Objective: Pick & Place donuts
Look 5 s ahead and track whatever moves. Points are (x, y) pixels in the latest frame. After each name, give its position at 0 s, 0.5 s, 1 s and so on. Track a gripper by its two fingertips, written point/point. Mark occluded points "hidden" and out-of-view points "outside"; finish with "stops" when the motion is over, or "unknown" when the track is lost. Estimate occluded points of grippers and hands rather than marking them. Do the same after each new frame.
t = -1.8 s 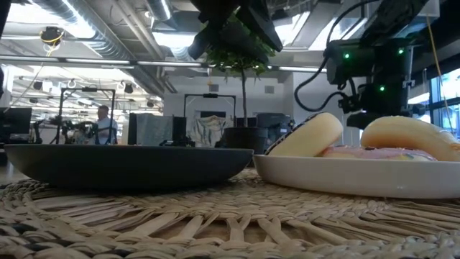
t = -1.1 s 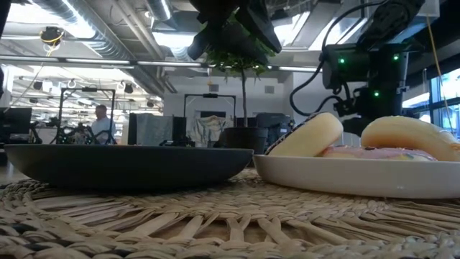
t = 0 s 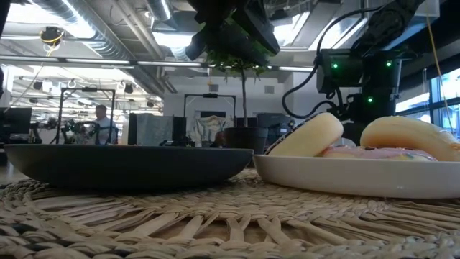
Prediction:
purple sprinkled donut: hidden hidden hidden (224, 36) (164, 53) (143, 108) (144, 130) (142, 129) (138, 128) stops
robot's left gripper: (266, 62)/(276, 53) (237, 70)/(246, 62) (176, 29)/(184, 21) (138, 26)/(144, 19) (97, 40)/(101, 38) (94, 41)/(93, 40) (94, 41)/(93, 40) (94, 41)/(93, 40) (94, 41)/(93, 40) (89, 38)/(88, 36) outside
robot's right gripper: (366, 172)/(373, 170) (365, 165)/(367, 164) (279, 77)/(280, 79) (228, 42)/(229, 44) (158, 52)/(161, 55) (150, 116)/(153, 118) (148, 135)/(152, 136) (143, 133)/(147, 134) (141, 132)/(150, 135) (136, 130)/(154, 136) (136, 130)/(155, 136)

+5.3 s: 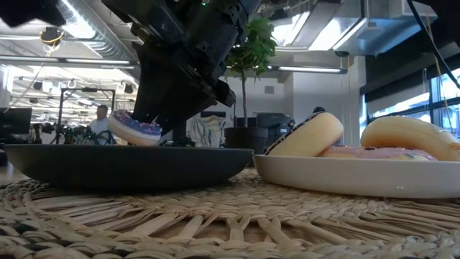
robot's left gripper: (61, 18)/(53, 2) (90, 50)/(83, 36) (114, 79)/(109, 69) (124, 103)/(119, 94) (124, 113)/(119, 105) (120, 124)/(117, 116) (125, 126)/(124, 119) (125, 126)/(124, 119) (125, 126)/(124, 118) (130, 101)/(128, 91) (131, 93)/(130, 83)
robot's right gripper: (136, 129)/(155, 136) (136, 129)/(155, 136) (136, 129)/(155, 136) (136, 129)/(155, 136) (136, 129)/(155, 136) (136, 129)/(155, 136) (136, 129)/(155, 136) (137, 126)/(155, 132) (126, 102)/(146, 110) (129, 109)/(150, 118) (132, 113)/(152, 120)

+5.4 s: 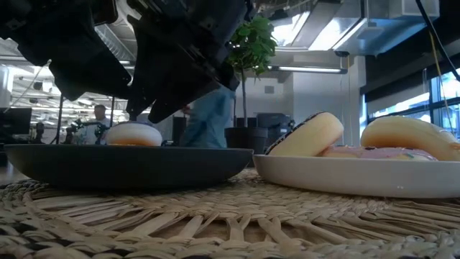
robot's left gripper: (132, 93)/(130, 83) (132, 93)/(130, 83) (131, 94)/(130, 83) (131, 94)/(129, 84) (124, 85)/(122, 74) outside outside outside outside outside (136, 30)/(133, 19)
robot's right gripper: (133, 114)/(153, 121) (134, 120)/(153, 126) (135, 129)/(155, 133) (132, 123)/(153, 128) (151, 82)/(170, 90) (271, 25)/(277, 29) outside/(273, 12) (372, 15)/(366, 29) outside/(384, 8) outside/(392, 12) outside/(396, 14)

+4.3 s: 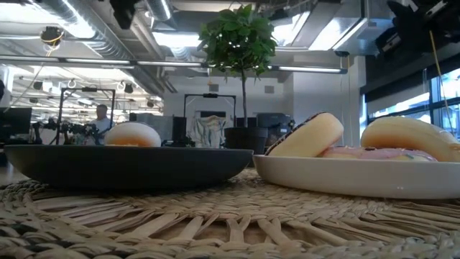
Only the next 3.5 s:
robot's left gripper: outside (149, 20)/(145, 9) (131, 40)/(127, 30) (129, 72)/(128, 64) stops
robot's right gripper: outside/(389, 6) outside/(394, 14) (410, 1)/(389, 20) (396, 2)/(379, 18) (371, 38)/(360, 50) (359, 66)/(353, 75) stops

